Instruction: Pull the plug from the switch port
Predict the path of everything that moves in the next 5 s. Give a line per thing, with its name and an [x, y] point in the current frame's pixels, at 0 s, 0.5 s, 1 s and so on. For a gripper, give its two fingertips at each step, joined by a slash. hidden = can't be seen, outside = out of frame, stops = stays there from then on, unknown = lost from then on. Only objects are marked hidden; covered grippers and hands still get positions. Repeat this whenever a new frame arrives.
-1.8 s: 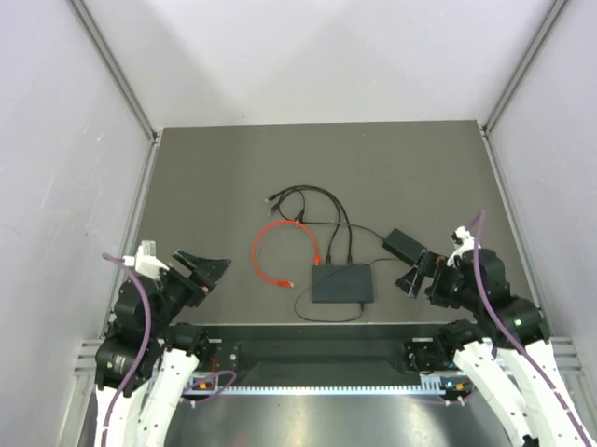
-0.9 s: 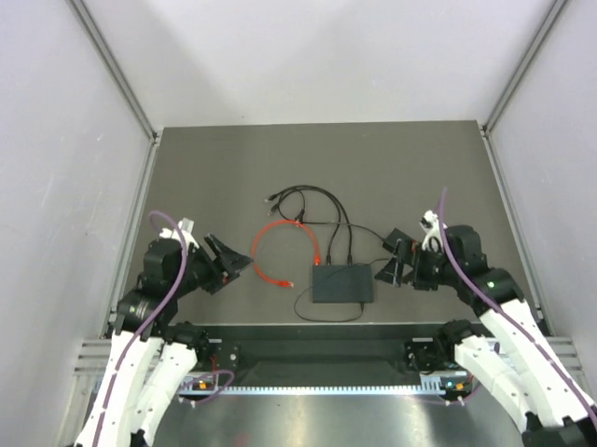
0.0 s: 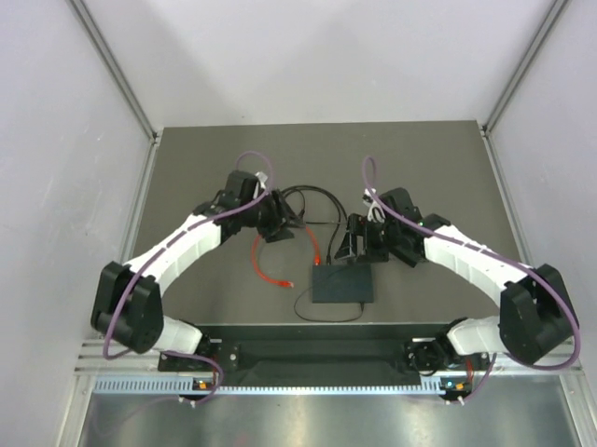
robot's left gripper: [294, 235]/[306, 226] [330, 251]/[339, 246] [331, 262]/[336, 260] [321, 265]/[324, 265] [319, 268]/[321, 268] [318, 270]/[319, 270] [319, 273]/[320, 272] stops
robot's right gripper: [336, 257]/[356, 260] [350, 265]/[365, 268] [373, 297]/[384, 298] [359, 247]/[370, 249] [355, 251]/[364, 252] [353, 246]/[360, 248] [353, 253]/[359, 255] [351, 261]/[355, 262] [350, 262]/[353, 263] [349, 262]/[351, 263] [347, 260]/[348, 261]

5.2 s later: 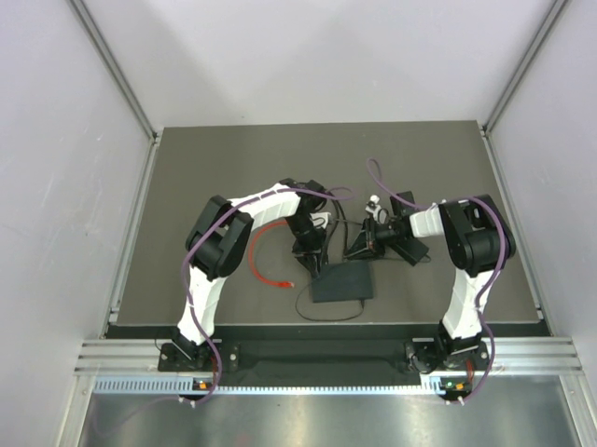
black ethernet cable: [318, 208] [318, 204] [321, 205] [322, 207] [322, 206] [323, 205] [334, 189] [369, 170] [418, 157] [429, 163] [441, 166]
black power adapter with cord: [408, 246] [407, 244] [407, 244] [407, 244] [407, 244] [407, 244] [407, 244] [411, 241] [420, 235] stops
robot's left gripper: [318, 277]/[319, 277] [318, 277]/[318, 277] [313, 271]/[314, 271] [302, 254]/[303, 254] [291, 250]/[292, 250] [288, 252]/[289, 252] [287, 251]/[288, 251] [287, 251]/[288, 251] stops
robot's right gripper: [346, 256]/[347, 256] [346, 252]/[347, 252] [350, 251]/[357, 254] [354, 185]/[359, 185] [337, 198]/[343, 197] [341, 201]/[345, 200] [349, 190]/[349, 190] [405, 144]/[405, 144] [464, 147]/[464, 147] [446, 167]/[446, 167] [468, 149]/[468, 149]

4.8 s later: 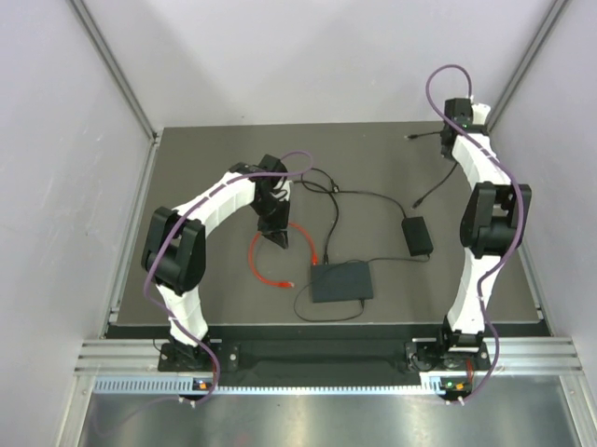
black ethernet cable: [438, 160] [447, 177] stops
robot's left gripper: [286, 247]/[287, 247] [285, 248]/[286, 248] [284, 248]/[285, 248] [291, 258]/[292, 258] [314, 268]/[315, 268] [315, 272]/[315, 271] [317, 275]/[318, 275] [318, 275]/[318, 275] [318, 275]/[319, 274] [319, 277]/[319, 277] [318, 280]/[318, 280]
robot's right gripper: [460, 160]/[460, 160] [469, 186]/[469, 186] [464, 176]/[479, 180] [357, 189]/[370, 190] [337, 236]/[347, 238] [328, 253]/[334, 254] [328, 256]/[333, 258] [324, 262]/[328, 264] [323, 264]/[324, 264] [321, 263]/[322, 263] [319, 258]/[320, 259]

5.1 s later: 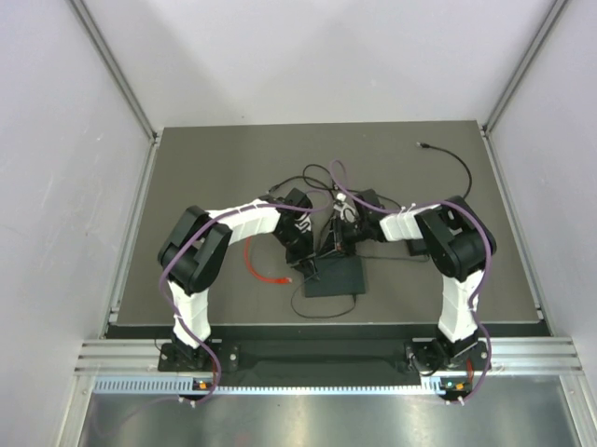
dark network switch: [334, 277] [332, 277] [327, 266] [327, 265] [330, 270] stops
red ethernet cable: [276, 247] [276, 247] [272, 235] [271, 232] [275, 239] stops
black ethernet cable: [312, 203] [312, 203] [314, 191] [315, 190] [314, 194] [314, 195] [314, 195] [315, 190] [317, 179] [311, 182] [308, 168]
robot's left gripper: [318, 279]/[318, 279] [317, 279]/[317, 279] [317, 285]/[317, 285] [313, 281]/[313, 281] [317, 271]/[317, 271] [316, 273]/[317, 273] [316, 273]/[316, 273] [316, 275]/[316, 275] [316, 276]/[316, 276] [310, 258]/[310, 258] [292, 221]/[292, 221]
robot's right gripper: [318, 256]/[319, 257] [316, 256]/[317, 257] [312, 246]/[313, 246] [314, 244]/[315, 244] [315, 248]/[320, 251] [317, 249]/[320, 251] [318, 250]/[318, 250] [316, 243]/[316, 243] [316, 234]/[316, 234] [312, 223]/[312, 223] [307, 187]/[307, 187]

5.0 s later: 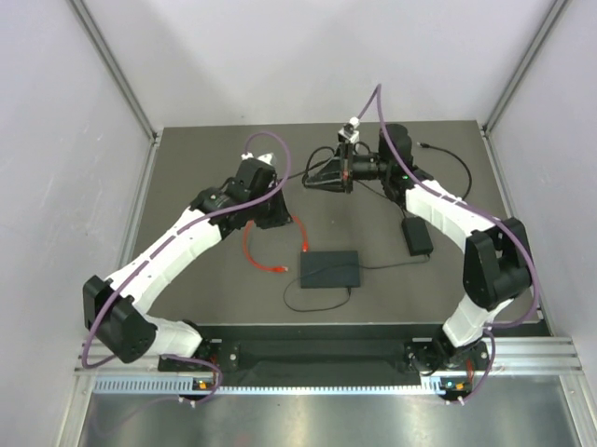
black ethernet cable: [308, 167] [317, 147] [360, 173] [392, 151] [429, 110] [440, 141] [445, 168] stops
robot's left gripper: [290, 221]/[291, 221] [279, 215]/[281, 214] [277, 213]/[279, 213] [281, 216]/[283, 216] [284, 213]/[287, 213] [275, 213]/[277, 213] [277, 215]/[279, 215] [279, 217]/[281, 216] [283, 220]/[285, 220] [284, 224]/[292, 220] [295, 224]/[302, 220]
robot's right gripper: [306, 183]/[306, 183] [307, 144]/[307, 144] [347, 160]/[347, 160] [357, 182]/[357, 182] [396, 120]/[396, 120] [415, 153]/[415, 153] [422, 197]/[422, 197] [424, 201]/[429, 207] [406, 189]/[416, 194] [344, 232]/[350, 233] [331, 248]/[337, 248]

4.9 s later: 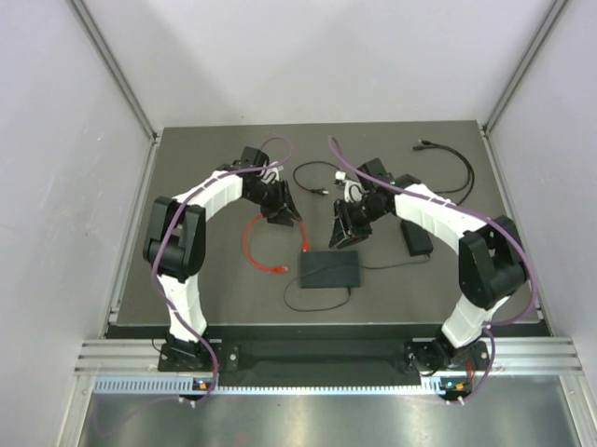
red ethernet cable: [274, 239] [274, 239] [274, 239] [274, 239] [274, 239] [274, 243] [275, 243] [275, 241] [275, 239] [274, 229] [276, 206]
robot's left gripper: [294, 224]/[301, 220] [297, 233]/[302, 231] [303, 241]/[307, 239] [304, 245]/[309, 243] [303, 251]/[308, 248] [304, 254]/[307, 253] [306, 255]/[308, 253] [307, 254]/[309, 253] [307, 250]/[309, 248] [301, 237]/[303, 236] [317, 224]/[319, 224]
robot's right gripper: [331, 248]/[337, 248] [332, 257]/[338, 257] [332, 262]/[338, 262] [332, 263]/[337, 263] [333, 267]/[338, 267] [334, 267]/[338, 267] [331, 268]/[336, 268] [317, 259]/[322, 259] [316, 265]/[320, 265] [316, 267]/[320, 267] [337, 222]/[343, 223]

